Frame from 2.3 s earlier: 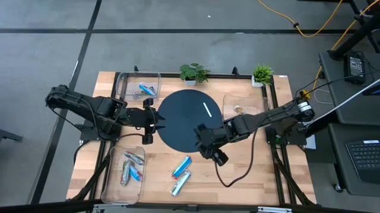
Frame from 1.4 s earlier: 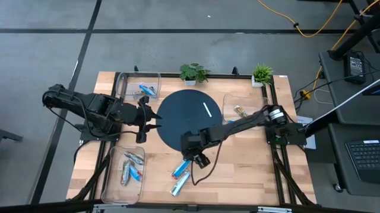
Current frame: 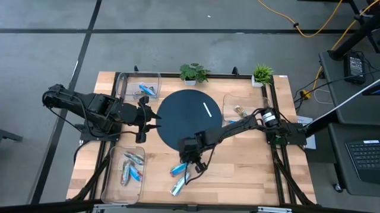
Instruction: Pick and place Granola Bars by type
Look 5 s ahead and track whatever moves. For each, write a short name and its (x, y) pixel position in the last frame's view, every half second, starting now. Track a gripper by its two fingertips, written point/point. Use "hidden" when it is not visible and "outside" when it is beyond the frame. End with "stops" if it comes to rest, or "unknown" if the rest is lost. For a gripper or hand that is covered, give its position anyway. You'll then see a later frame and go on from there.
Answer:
blue granola bar: (181, 167) (196, 150) (198, 148) (198, 149) (198, 150) (200, 149) (199, 146) stops
robot's right gripper: (188, 163)/(188, 162) (191, 147)/(191, 147) (198, 143)/(197, 141) (204, 151)/(200, 140) (205, 151)/(201, 141) (205, 146)/(205, 144) (204, 143)/(203, 141) stops

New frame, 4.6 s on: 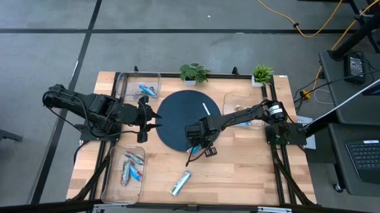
blue granola bar: (197, 145) (197, 145) (195, 142) (188, 131) (182, 119) (179, 115) (175, 115) (173, 115) (172, 114) (172, 112) (165, 109)
robot's left gripper: (162, 118)/(162, 125) (162, 118)/(162, 125) (162, 118)/(162, 125) (162, 117)/(162, 124) (163, 117)/(162, 125) (166, 110)/(167, 123) (168, 109)/(169, 124) (171, 112)/(172, 123) (171, 113)/(171, 116) (170, 112)/(170, 113) (163, 108)/(163, 110)
robot's right gripper: (203, 145)/(203, 142) (203, 145)/(202, 143) (204, 144)/(203, 143) (196, 131)/(196, 129) (190, 119)/(190, 117) (185, 116)/(185, 115) (179, 114)/(179, 113) (179, 115)/(179, 113) (179, 117)/(179, 114) (192, 115)/(191, 109) (209, 102)/(210, 97)

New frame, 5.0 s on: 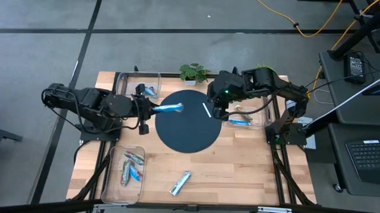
blue granola bar: (166, 108) (148, 116) (133, 136) (129, 160) (126, 180) (126, 188) (126, 183) (127, 181) stops
robot's left gripper: (163, 108)/(163, 109) (148, 115)/(148, 116) (131, 130)/(130, 132) (129, 163)/(129, 164) (123, 179)/(123, 180) (125, 188)/(125, 189) (125, 186)/(124, 187) (124, 181)/(123, 185) (121, 173)/(118, 182) (130, 165)/(127, 173) (139, 157)/(137, 165)
robot's right gripper: (209, 102)/(210, 97) (208, 101)/(209, 95) (214, 100)/(215, 95) (214, 111)/(214, 106) (209, 110)/(209, 104) (209, 108)/(209, 103) (209, 107)/(209, 102) (209, 107)/(209, 102) (209, 107)/(209, 102) (211, 122)/(209, 116) (209, 137)/(206, 133)

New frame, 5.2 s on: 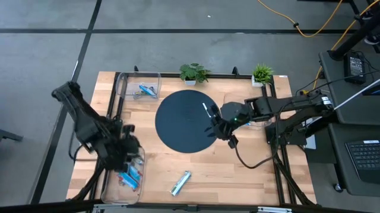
white and teal granola bar: (180, 183) (180, 183) (180, 183) (180, 183) (180, 183) (180, 183) (183, 180) (181, 168) (173, 146) (192, 124) (231, 98)
robot's left gripper: (142, 149)/(141, 156) (148, 109)/(147, 115) (137, 85)/(138, 91) (139, 92)/(139, 98) (139, 98)/(138, 103) stops
robot's right gripper: (208, 137)/(205, 132) (205, 135)/(203, 130) (203, 144)/(200, 140) (199, 167)/(195, 164) (192, 173)/(185, 164) (189, 181)/(182, 172) (187, 179)/(184, 175) (192, 163)/(191, 163) (184, 144)/(184, 143) (197, 125)/(197, 125) (238, 94)/(238, 93)

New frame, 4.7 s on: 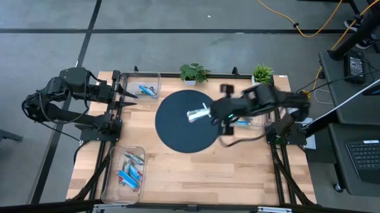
white and teal granola bar: (202, 114) (250, 87) (257, 97) (245, 114) (243, 109) (242, 108) (241, 112) (241, 116) stops
robot's left gripper: (139, 99)/(138, 104) (139, 98)/(138, 103) (139, 90)/(139, 95) (145, 91)/(145, 96) (148, 92)/(148, 97) (149, 94)/(148, 99) (149, 95)/(148, 99) (167, 109)/(167, 110) (151, 110)/(151, 110) (149, 116)/(149, 116) (152, 119)/(152, 119)
robot's right gripper: (212, 114)/(212, 113) (256, 90)/(256, 90) (265, 99)/(265, 99) (252, 115)/(252, 115) (250, 112)/(251, 112) (249, 110)/(249, 109) (239, 109)/(242, 102) (222, 113)/(222, 113) (217, 124)/(217, 124) (227, 124)/(227, 124) (232, 128)/(232, 128)

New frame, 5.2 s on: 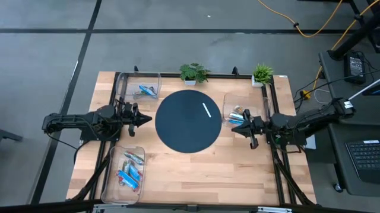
robot's right gripper: (232, 130)/(232, 130) (234, 128)/(234, 128) (241, 123)/(241, 123) (239, 120)/(239, 120) stops

